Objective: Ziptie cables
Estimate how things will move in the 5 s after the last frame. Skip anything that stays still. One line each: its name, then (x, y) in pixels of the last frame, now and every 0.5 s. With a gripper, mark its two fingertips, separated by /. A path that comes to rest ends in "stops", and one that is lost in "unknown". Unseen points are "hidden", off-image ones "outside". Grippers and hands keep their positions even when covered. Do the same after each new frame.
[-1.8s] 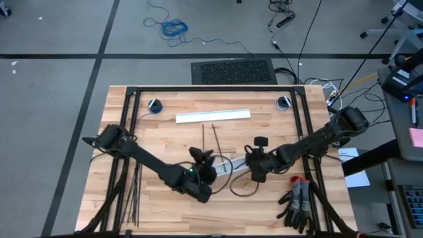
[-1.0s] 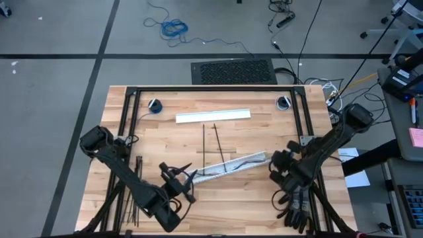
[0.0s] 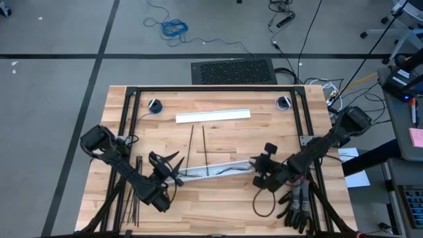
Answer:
white duct cover strip: (213, 116) (213, 116) (213, 116) (213, 116) (215, 115) (217, 115) (217, 114) (219, 112) (229, 110) (242, 118) (241, 126)
robot's left gripper: (180, 152)/(185, 157) (175, 133)/(180, 137) (182, 124)/(187, 128) (205, 122)/(207, 127) (203, 107)/(205, 113) (202, 106)/(205, 112) (201, 104)/(203, 109) (196, 109)/(199, 114) (190, 101)/(193, 106) (189, 111)/(191, 116) (194, 116)/(196, 120)
robot's right gripper: (249, 161)/(250, 158) (234, 131)/(234, 128) (233, 110)/(233, 107) (231, 115)/(231, 112) (234, 115)/(234, 113) (231, 110)/(231, 107) (233, 113)/(233, 111) (233, 112)/(233, 112) (241, 109)/(241, 109) (251, 117)/(251, 117) (248, 124)/(248, 124)

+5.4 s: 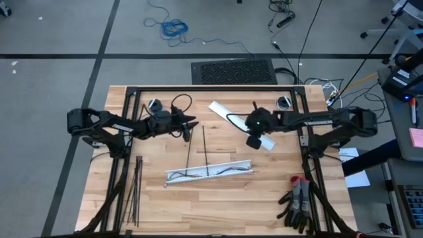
white duct cover strip: (241, 126) (241, 126) (238, 124) (239, 119) (248, 126) (253, 133) (251, 130) (246, 130) (243, 127) (240, 125) (239, 127)
robot's left gripper: (196, 118)/(199, 122) (196, 118)/(198, 123) (193, 113)/(196, 118) (192, 114)/(195, 118) (192, 111)/(194, 118) (198, 120)/(199, 128) (201, 127)/(203, 135) (201, 125)/(203, 133) (198, 122)/(201, 129) (200, 112)/(202, 118) (203, 112)/(205, 120)
robot's right gripper: (247, 131)/(248, 128) (245, 136)/(248, 131) (246, 133)/(246, 133) (245, 123)/(245, 123) (251, 123)/(251, 123) (251, 125)/(251, 124) (255, 134)/(257, 129) (251, 132)/(251, 132) (249, 124)/(249, 124) (249, 122)/(249, 122) (248, 126)/(248, 126)

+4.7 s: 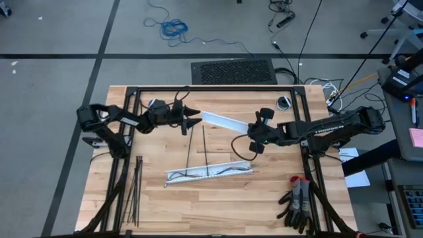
white duct cover strip: (239, 126) (239, 128) (239, 129) (246, 144) (251, 146) (252, 145) (252, 144) (251, 143) (259, 135) (262, 129) (264, 132)
robot's left gripper: (200, 112)/(202, 119) (208, 114)/(209, 121) (213, 128)/(213, 129) (218, 144)/(217, 144) (228, 145)/(227, 145) (228, 144)/(228, 144) (229, 144)/(228, 144) (228, 140)/(227, 142) (196, 136)/(197, 145) (206, 159)/(207, 168) (204, 163)/(204, 166)
robot's right gripper: (249, 124)/(249, 124) (248, 126)/(248, 126) (248, 128)/(248, 128) (246, 151)/(244, 142) (245, 152)/(244, 140) (243, 152)/(243, 140) (244, 150)/(244, 139) (244, 149)/(244, 140) (248, 140)/(248, 132) (249, 131)/(251, 122) (251, 136)/(252, 127)

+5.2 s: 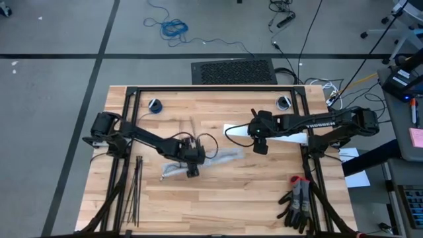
white duct cover strip: (265, 134) (267, 137) (268, 138) (270, 138) stops
slotted wire duct with zip-tied cables: (203, 162) (194, 146) (192, 144) (190, 142) (190, 142) (191, 141) (191, 136) (190, 135) stops
robot's left gripper: (197, 158)/(198, 158) (191, 139)/(191, 139) (186, 136)/(186, 137) (187, 129)/(188, 139) (210, 138)/(211, 149) (212, 138)/(212, 149) (210, 135)/(212, 145) (208, 130)/(212, 139) (211, 130)/(213, 141) (219, 127)/(218, 138) (222, 122)/(221, 137)
robot's right gripper: (252, 137)/(253, 129) (254, 142)/(255, 133) (256, 142)/(256, 133) (258, 142)/(258, 133) (261, 145)/(261, 136) (261, 147)/(261, 138) (259, 144)/(259, 135) (259, 141)/(260, 132) (259, 139)/(261, 131) (262, 142)/(263, 133) (260, 143)/(261, 134)

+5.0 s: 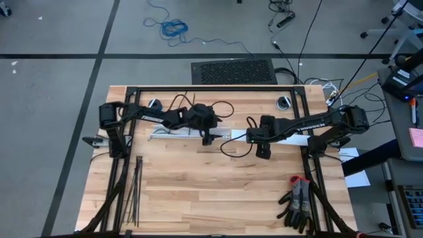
white duct cover strip: (272, 138) (271, 137) (270, 135) (266, 131) (266, 129) (266, 128) (266, 128) stops
robot's right gripper: (260, 143)/(261, 134) (260, 143)/(261, 134) (259, 139)/(259, 131) (255, 136)/(255, 128) (255, 136)/(255, 128) (256, 133)/(256, 125) (256, 134)/(256, 126) (256, 134)/(256, 126) (255, 135)/(255, 126) stops

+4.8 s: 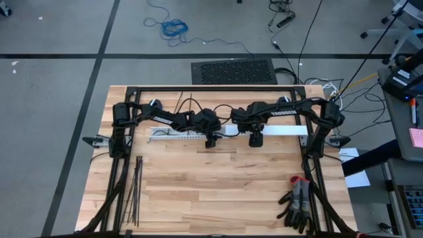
robot's right gripper: (256, 136)/(256, 128) (256, 138)/(256, 130) (255, 137)/(254, 129) (257, 135)/(257, 127) (256, 138)/(256, 130) (256, 138)/(256, 130) (254, 137)/(254, 129) (253, 138)/(253, 127) (247, 137)/(246, 124) (235, 129)/(238, 119) (230, 128)/(230, 128)

